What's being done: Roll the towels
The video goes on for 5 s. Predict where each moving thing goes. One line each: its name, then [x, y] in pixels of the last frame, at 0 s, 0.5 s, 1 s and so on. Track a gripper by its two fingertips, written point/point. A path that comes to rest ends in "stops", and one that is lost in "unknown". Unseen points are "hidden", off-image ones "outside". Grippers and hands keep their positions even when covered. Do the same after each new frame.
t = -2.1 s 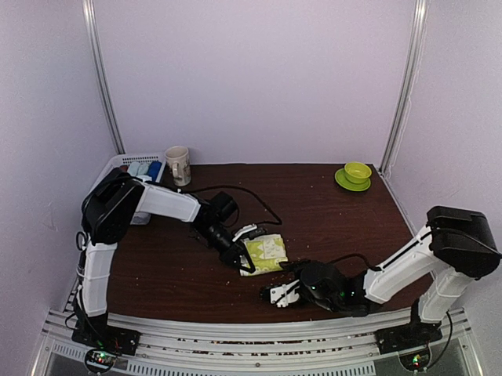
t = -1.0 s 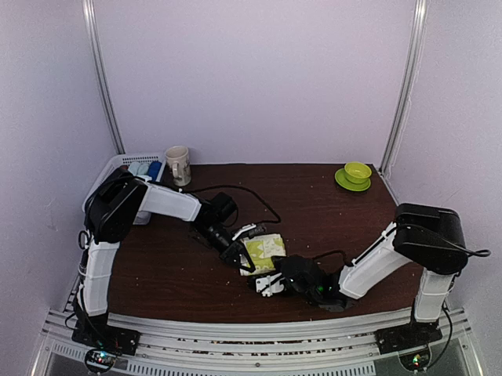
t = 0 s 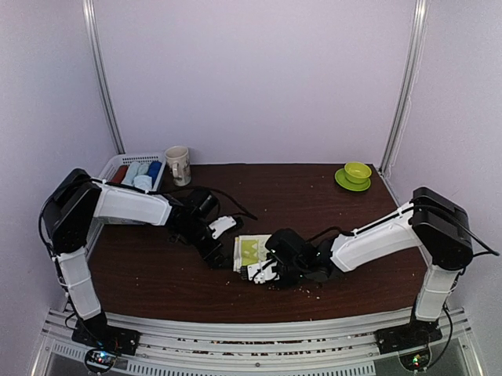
green and white patterned towel: [256, 253] [253, 256] [253, 255] [253, 256] [253, 259] [256, 260] [259, 261] [263, 263] [262, 258] stops
robot's left gripper: [218, 247]/[232, 265] [197, 229]/[215, 251] [216, 246]/[226, 277] [236, 259]/[240, 287] [244, 263]/[245, 278] [247, 272]/[247, 273] [250, 275]/[250, 276] [255, 272]/[255, 273] [253, 270]/[254, 270] stops
robot's right gripper: [266, 271]/[266, 268] [264, 271]/[264, 269] [261, 269]/[261, 267] [262, 272]/[262, 271] [263, 275]/[263, 274] [266, 278]/[266, 274] [293, 265]/[302, 238] [319, 211]/[347, 192] [295, 256]/[312, 224] [286, 278]/[288, 249] [270, 272]/[268, 249]

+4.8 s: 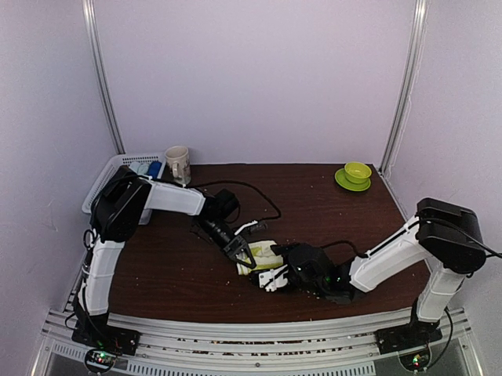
green and white patterned towel: [260, 258] [258, 257] [256, 256] [254, 259] [253, 265] [253, 266] [255, 265] [256, 264] [256, 265] [261, 263] [267, 260]
robot's left gripper: [253, 267]/[253, 268] [251, 267]/[252, 267] [244, 258]/[250, 263] [210, 225]/[227, 240] [193, 205]/[216, 224] [200, 237]/[220, 267] [233, 263]/[243, 295] [244, 262]/[252, 288] [242, 259]/[247, 279] [252, 271]/[253, 275] [255, 269]/[257, 272]
robot's right gripper: [273, 272]/[272, 247] [267, 264]/[266, 257] [262, 263]/[262, 260] [263, 270]/[263, 266] [263, 274]/[262, 271] [261, 273]/[261, 270] [260, 272]/[260, 269] [261, 272]/[260, 269] [261, 272]/[260, 269] [266, 274]/[265, 265] [284, 249]/[295, 228]

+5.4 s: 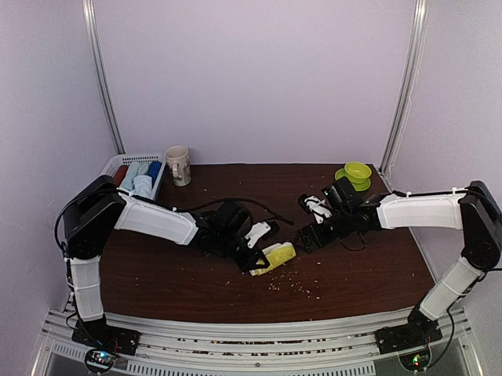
green and white patterned towel: [272, 258] [276, 255] [280, 252] [280, 249] [276, 252] [275, 244] [277, 231] [276, 231] [276, 227] [276, 227] [264, 222]
robot's left gripper: [265, 264]/[266, 266] [274, 260]/[277, 261] [279, 258]/[281, 259] [279, 258]/[281, 258] [276, 256]/[278, 257] [243, 242]/[263, 248] [257, 225]/[272, 232] [281, 229]/[287, 238] [281, 229]/[287, 233] [277, 238]/[288, 243] [277, 240]/[281, 242]
robot's right gripper: [294, 243]/[316, 231] [307, 229]/[329, 233] [296, 240]/[310, 253] [278, 235]/[286, 250] [279, 241]/[280, 244] [274, 238]/[274, 241] [281, 219]/[281, 218] [274, 223]/[275, 222] [274, 217]/[277, 216] [272, 219]/[276, 219] [270, 219]/[279, 220]

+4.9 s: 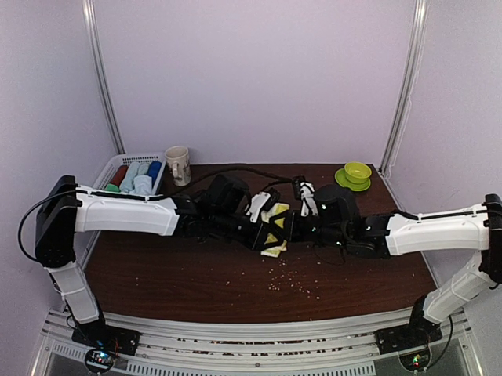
green and white patterned towel: [275, 230] [222, 190] [149, 183] [123, 184] [129, 191] [130, 193] stops
robot's left gripper: [277, 240]/[281, 242] [223, 202]/[227, 203] [118, 163]/[123, 164] [118, 202]/[122, 203] [136, 211]/[140, 210] [131, 211]/[143, 208] [121, 204]/[142, 200] [112, 188]/[135, 184] [113, 193]/[135, 190] [115, 192]/[137, 190] [133, 163]/[159, 165]
robot's right gripper: [271, 220]/[278, 220] [281, 195]/[307, 198] [289, 216]/[316, 213] [298, 219]/[325, 213] [299, 221]/[327, 215] [298, 222]/[325, 216] [298, 221]/[325, 215] [297, 222]/[324, 216] [297, 222]/[324, 216] [298, 216]/[325, 210] [323, 198]/[355, 193]

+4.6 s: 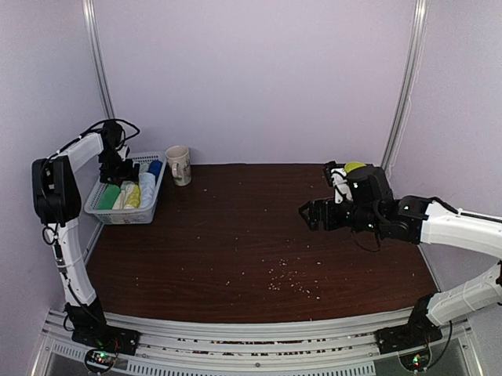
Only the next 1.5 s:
robot's left gripper: [115, 183]/[139, 182] [136, 175]/[162, 180] [115, 184]/[143, 191] [111, 190]/[139, 196]
robot's right gripper: [301, 210]/[329, 205] [338, 190]/[370, 187] [368, 193]/[401, 194] [386, 188]/[417, 192]

